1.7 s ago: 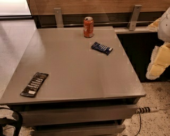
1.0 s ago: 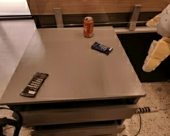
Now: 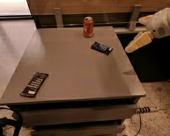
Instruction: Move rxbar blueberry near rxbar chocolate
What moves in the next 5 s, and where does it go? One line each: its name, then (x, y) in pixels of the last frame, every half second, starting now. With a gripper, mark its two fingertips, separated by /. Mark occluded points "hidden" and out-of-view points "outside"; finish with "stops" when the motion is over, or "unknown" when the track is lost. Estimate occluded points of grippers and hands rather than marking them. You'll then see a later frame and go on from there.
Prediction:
robot gripper: (127, 50)/(139, 20) (121, 52)/(132, 28) (118, 53)/(129, 30) (113, 53)/(125, 32) (107, 55)/(119, 35) (100, 56)/(112, 37) (97, 58)/(108, 39) (95, 58)/(106, 41) (95, 56)/(103, 42) (95, 53)/(100, 43) (95, 51)/(98, 45)

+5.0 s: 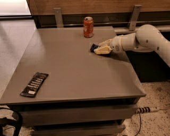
blue rxbar blueberry bar: (101, 50) (103, 46) (105, 41) (105, 37) (104, 40) (96, 42) (89, 44) (83, 47) (74, 55) (65, 64) (61, 70)
robot gripper: (95, 51)/(98, 45) (97, 47)/(100, 41) (99, 42)/(102, 35) (99, 38)/(102, 31) (97, 40)/(101, 32) (89, 44)/(92, 34) (82, 46)/(85, 37) (76, 49)/(79, 39) (66, 58)/(69, 47) (56, 67)/(60, 55) (52, 73)/(57, 62)

